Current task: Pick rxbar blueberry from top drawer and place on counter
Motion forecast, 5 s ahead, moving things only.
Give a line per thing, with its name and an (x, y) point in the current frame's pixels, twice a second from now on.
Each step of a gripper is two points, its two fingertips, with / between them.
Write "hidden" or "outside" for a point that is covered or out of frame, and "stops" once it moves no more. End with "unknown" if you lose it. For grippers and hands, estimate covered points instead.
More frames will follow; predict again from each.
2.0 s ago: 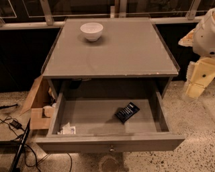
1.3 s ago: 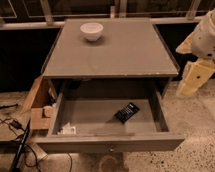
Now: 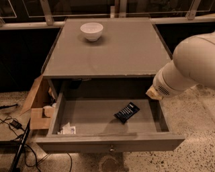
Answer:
robot gripper with yellow fingers: (147, 94)/(154, 87) (145, 99)/(152, 92) (143, 109)/(150, 102) (142, 109)/(149, 103) (141, 110)/(148, 104) (138, 111)/(146, 104) (133, 113)/(141, 105) (123, 121)/(141, 104) (119, 123)/(141, 103) (117, 123)/(140, 103) (115, 124)/(139, 103)

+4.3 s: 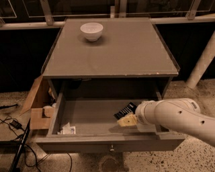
dark blue rxbar snack bar: (127, 113) (127, 113) (127, 113) (127, 113) (127, 113) (127, 113) (127, 113) (127, 113) (127, 113) (128, 111) (129, 108)
robot gripper with yellow fingers: (118, 123)/(141, 102) (116, 123)/(139, 103) (114, 124)/(138, 103) (112, 124)/(137, 103) (113, 124)/(138, 102) (113, 124)/(138, 102) (114, 123)/(138, 103) (115, 123)/(137, 103) (117, 122)/(136, 104) (120, 118)/(134, 105) (125, 109)/(129, 106)

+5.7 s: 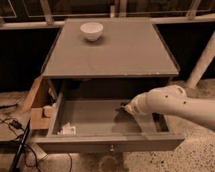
dark blue rxbar snack bar: (129, 107) (132, 103) (135, 99) (134, 93) (134, 91) (135, 80) (136, 69) (136, 58) (132, 51) (128, 49) (128, 48)
robot gripper with yellow fingers: (125, 108)/(128, 105) (128, 103)/(131, 100) (131, 98)/(133, 95) (130, 91)/(133, 89) (130, 90)/(133, 87) (133, 78)/(134, 75) (135, 65)/(135, 62) (133, 54)/(134, 51) (130, 48)/(131, 45) (126, 47)/(128, 44) (126, 45)/(127, 42)

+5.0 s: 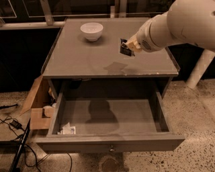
dark blue rxbar snack bar: (128, 48) (128, 46) (126, 47) (125, 50) (125, 53) (124, 55) (124, 57) stops
robot gripper with yellow fingers: (126, 45)/(127, 42) (126, 44)/(127, 41) (125, 45)/(126, 42) (123, 48)/(125, 45) (123, 52)/(124, 49) (122, 55)/(123, 51) (122, 58)/(123, 55) (122, 59)/(123, 56) (121, 61)/(124, 58) stops

